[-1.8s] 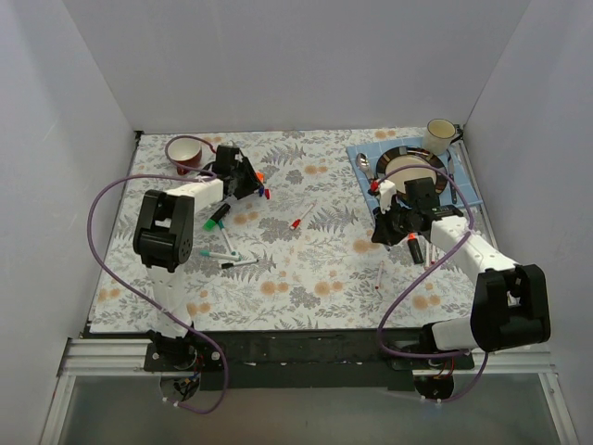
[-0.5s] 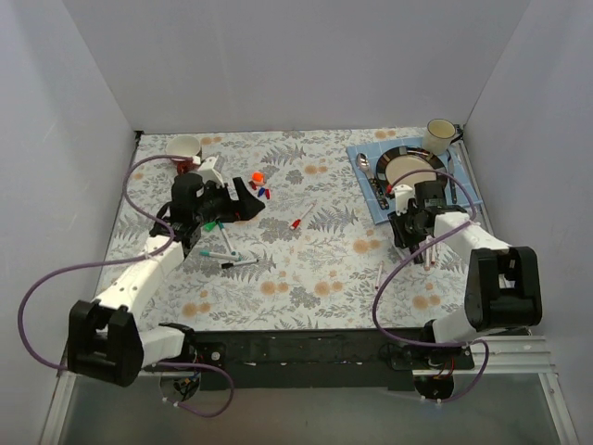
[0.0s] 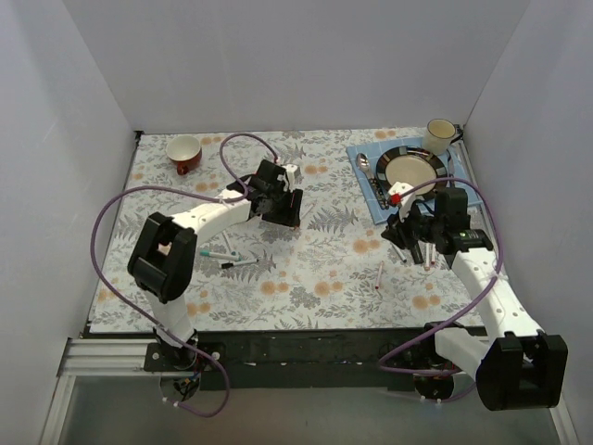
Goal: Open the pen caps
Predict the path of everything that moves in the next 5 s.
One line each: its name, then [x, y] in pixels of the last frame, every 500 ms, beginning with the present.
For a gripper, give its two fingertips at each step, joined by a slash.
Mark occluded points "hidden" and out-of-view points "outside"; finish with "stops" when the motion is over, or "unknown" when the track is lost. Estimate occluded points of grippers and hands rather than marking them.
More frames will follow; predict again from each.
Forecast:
white pen with red tip: [303, 215] [303, 215] [304, 217] [333, 239] [350, 274] [353, 285] [353, 282] [351, 257] [352, 248] [351, 247] hidden
red pen cap: [296, 223] [296, 223] [296, 226] [323, 248] [338, 281] [339, 288] [338, 282] [336, 252] [338, 240] [332, 230] [291, 180]
robot's left gripper: [284, 221]/[298, 224] [289, 224]/[299, 229] [292, 226]/[294, 227] [321, 246]/[324, 248] [334, 293]/[335, 294] [335, 294]/[337, 295] [322, 265]/[336, 271] [326, 238]/[341, 234] [334, 233]/[341, 229] [337, 229]/[338, 229] [272, 155]/[274, 154]
robot's right gripper: [381, 233]/[386, 227] [377, 236]/[381, 230] [376, 237]/[379, 231] [363, 285]/[362, 253] [356, 287]/[353, 263] [347, 289]/[347, 289] [348, 280]/[348, 280] [344, 253]/[344, 253] [343, 244]/[343, 244] stops

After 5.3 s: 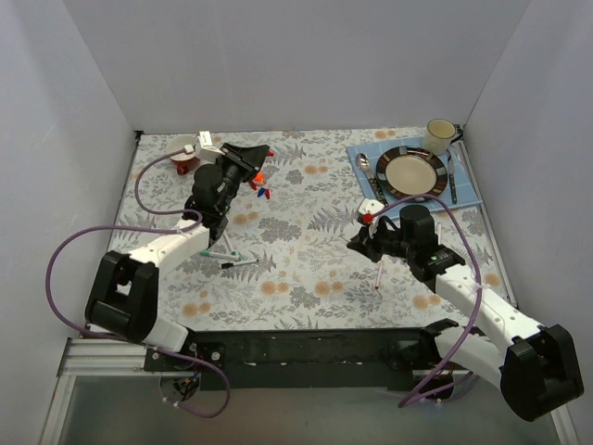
red pen cap: [269, 153] [267, 189] [267, 195] stops
robot's left gripper: [264, 148]/[266, 146] [261, 188]/[264, 185] [258, 199]/[265, 194] [246, 184]/[266, 174] [233, 176]/[261, 174] [234, 187]/[262, 187] [225, 201]/[253, 197] [215, 210]/[234, 210] [210, 212]/[228, 213] [217, 210]/[227, 212] [212, 204]/[220, 205]
robot's right gripper: [349, 242]/[349, 242] [365, 237]/[365, 237] [374, 235]/[374, 235] [391, 233]/[391, 233] [401, 244]/[401, 244] [401, 245]/[405, 243] [392, 238]/[396, 235] [386, 242]/[389, 239] stops

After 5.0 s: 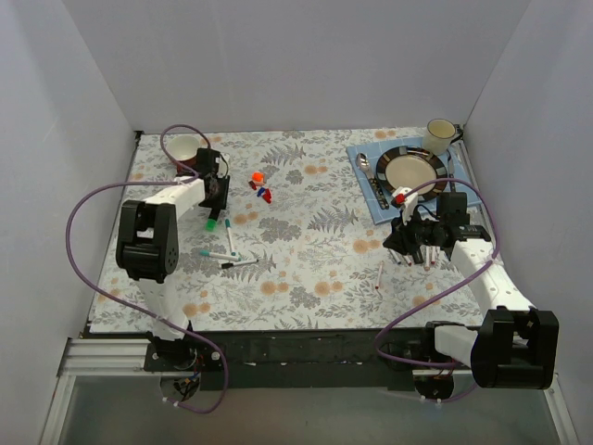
black highlighter with green tip: [215, 215] [272, 229] [329, 249] [359, 247] [363, 244] [365, 243] [370, 243] [372, 245] [372, 248] [372, 250] [374, 253]
green highlighter cap: [210, 224] [269, 242] [326, 263] [357, 262] [365, 258] [368, 257] [372, 257] [375, 259] [376, 263] stops
robot's left gripper: [213, 206]/[221, 207] [242, 188]/[249, 188] [334, 237]/[339, 237] [359, 232]/[366, 232] [358, 233]/[365, 233] [353, 231]/[374, 230] [344, 251]/[359, 260] [359, 268]/[368, 278] [374, 261]/[382, 269] [379, 265]/[383, 268] [383, 271]/[384, 272]
robot's right gripper: [383, 243]/[386, 240] [374, 247]/[379, 237] [360, 254]/[365, 236] [353, 251]/[362, 236] [357, 244]/[360, 241] [359, 243]/[360, 241] [369, 237]/[370, 236] [369, 243]/[368, 241] [368, 248]/[368, 247] [368, 252]/[368, 250] [370, 256]/[369, 246]

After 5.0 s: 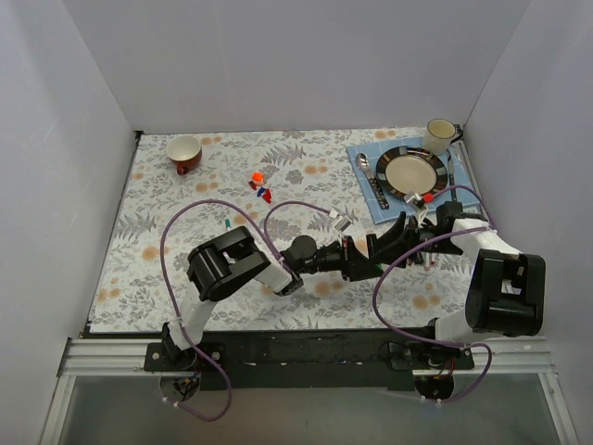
black highlighter with green tip: [374, 253] [377, 257] [379, 258] [381, 255] [385, 256] [390, 261] [396, 261] [402, 250] [404, 243] [395, 244] [388, 245]
green highlighter cap: [377, 267] [378, 272] [379, 273] [381, 269] [383, 269] [385, 274] [387, 273] [390, 261] [390, 252] [382, 254] [375, 255]
robot's left gripper: [383, 271]/[384, 273] [384, 280]/[384, 282] [379, 273]/[381, 280] [383, 266]/[386, 272] [390, 274]/[391, 275] [388, 283]/[389, 285] [387, 290]/[388, 291] [384, 293]/[386, 294] [368, 332]/[371, 335] [378, 281]/[383, 290] [384, 268]/[385, 285]
robot's right gripper: [370, 256]/[369, 245] [369, 259]/[368, 247] [368, 252]/[368, 251] [371, 248]/[371, 247] [374, 248]/[374, 247] [384, 254]/[384, 253] [389, 260]/[389, 259] [391, 260]/[391, 260] [402, 236]/[403, 235] [388, 240]/[388, 239] [381, 239]/[381, 237]

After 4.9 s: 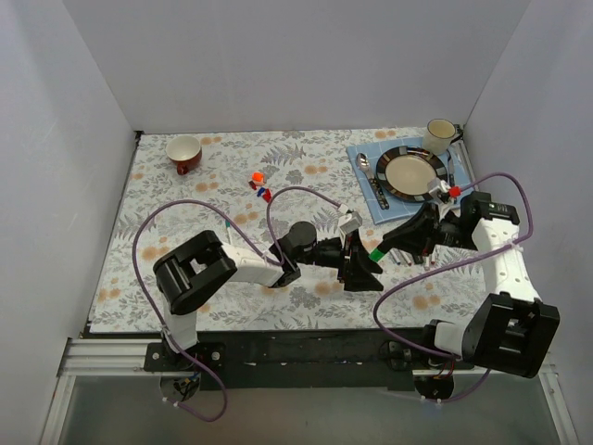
black highlighter with green tip: [388, 245] [388, 245] [389, 247] [391, 247] [390, 247] [387, 243] [390, 233] [395, 225] [395, 230] [399, 226] [405, 231]
green highlighter cap: [376, 255] [375, 254] [376, 256] hidden [377, 255] [373, 249] [356, 254] [341, 264] hidden [259, 203] [260, 204]
robot's left gripper: [382, 271]/[384, 287] [383, 265]/[385, 284] [387, 260]/[387, 280] [391, 263]/[391, 267] [390, 264]/[390, 271] [389, 265]/[389, 270] [356, 259]/[357, 262] [343, 250]/[344, 252] [274, 196]/[278, 195] [257, 200]/[267, 197] [234, 180]/[261, 175]
robot's right gripper: [382, 238]/[383, 236] [383, 234]/[383, 231] [380, 244]/[381, 241] [380, 244]/[380, 242] [380, 243]/[380, 240] [381, 242]/[381, 239] [396, 215]/[397, 213] [393, 223]/[394, 221] [388, 231]/[389, 229] [393, 223]/[395, 222] [402, 231]/[405, 230]

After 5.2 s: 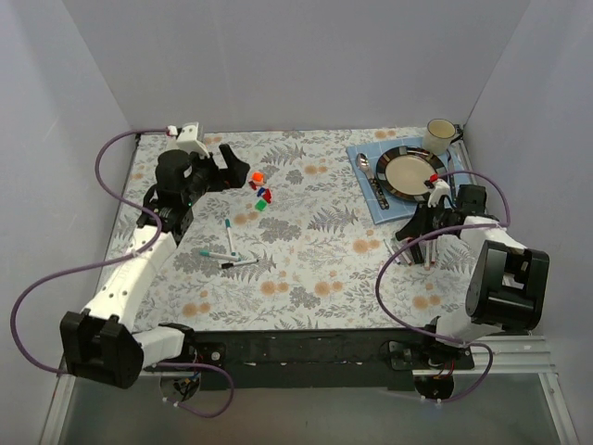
black highlighter with green tip: [408, 233] [395, 247] [392, 251] stops
white pen with teal cap: [231, 236] [231, 236] [231, 236] [231, 236] [231, 236] [231, 236] [236, 230] [264, 223] [318, 236] [355, 242] [357, 239]
robot's left gripper: [217, 168]/[248, 165] [213, 204]/[243, 202] [220, 226]/[243, 217] [217, 227]/[231, 223] [220, 222]/[228, 221] [223, 223]/[229, 222] [229, 218]/[232, 217] [262, 204]/[265, 203] [334, 220]/[337, 220] [350, 217]/[352, 216] [349, 217]/[358, 214]
robot's right gripper: [401, 231]/[403, 231] [407, 234]/[418, 234] [393, 222]/[404, 210] [382, 236]/[389, 224] [382, 237]/[389, 225] [382, 237]/[389, 225] [382, 237]/[389, 225] [364, 255]/[369, 234] [346, 252]/[356, 241] [345, 246]/[352, 240] [347, 248]/[348, 247]

